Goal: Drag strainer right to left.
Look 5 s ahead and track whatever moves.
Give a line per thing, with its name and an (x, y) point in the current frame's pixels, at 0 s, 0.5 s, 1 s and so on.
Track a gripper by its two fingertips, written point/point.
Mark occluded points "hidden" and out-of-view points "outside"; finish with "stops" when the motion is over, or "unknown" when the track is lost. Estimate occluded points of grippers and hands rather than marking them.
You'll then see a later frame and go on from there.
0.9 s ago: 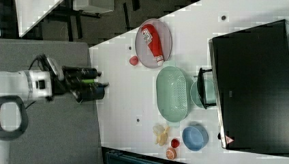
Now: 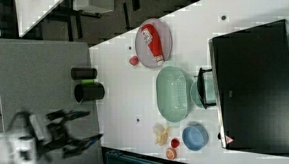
green oval strainer: (174, 94) (174, 94) (174, 94) (174, 94) (171, 95) (162, 96) (153, 96) (145, 96) (136, 96) (131, 97) (126, 97)
black robot gripper: (90, 113)/(103, 135) (126, 100)/(135, 121) (156, 91)/(162, 110) (170, 92)/(174, 110) (170, 92)/(173, 110) (161, 93)/(164, 110) (152, 93)/(154, 109) (143, 93)/(145, 108) (135, 92)/(136, 108) (130, 93)/(132, 107) (126, 93)/(127, 107)

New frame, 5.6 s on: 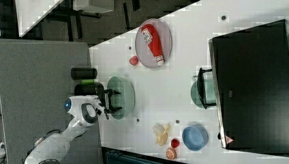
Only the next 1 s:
black robot gripper: (121, 93)/(122, 107) (100, 83)/(106, 100) (80, 74)/(90, 93)

